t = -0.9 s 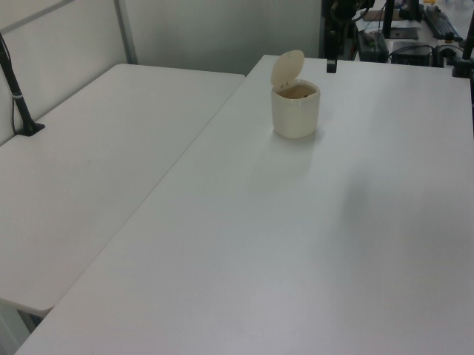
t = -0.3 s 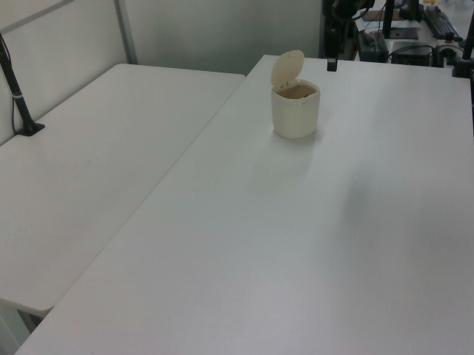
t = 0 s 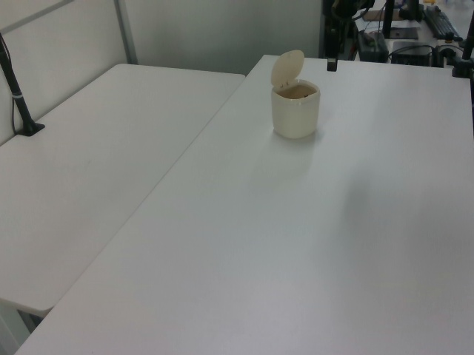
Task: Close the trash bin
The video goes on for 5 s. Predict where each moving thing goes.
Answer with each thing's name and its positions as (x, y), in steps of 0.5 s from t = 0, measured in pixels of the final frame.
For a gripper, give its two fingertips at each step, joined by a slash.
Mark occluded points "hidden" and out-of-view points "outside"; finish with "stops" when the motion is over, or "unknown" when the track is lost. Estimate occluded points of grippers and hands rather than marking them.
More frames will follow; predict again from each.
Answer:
cream trash bin lid: (287, 70) (287, 70) (287, 70) (287, 70) (287, 70) (287, 70) (287, 70) (292, 76) (294, 83) (295, 88) (295, 89)
gripper: (339, 53)/(332, 70) (338, 60)/(333, 71) (336, 68)/(336, 68) (329, 68)/(329, 68) (308, 37)/(308, 37) (288, 31)/(288, 31) (287, 37)/(287, 37) (297, 61)/(297, 61) (302, 82)/(302, 82) (303, 92)/(302, 92) (303, 93)/(302, 93)

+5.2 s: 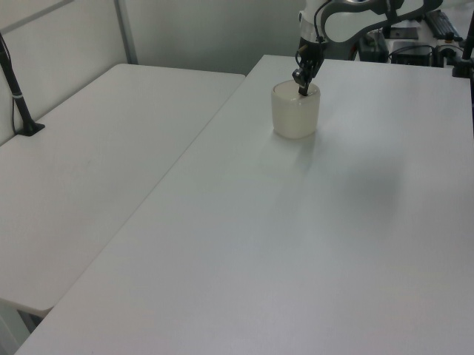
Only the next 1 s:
gripper: (302, 93)/(302, 93) (303, 72)/(303, 73) (335, 65)/(335, 66)

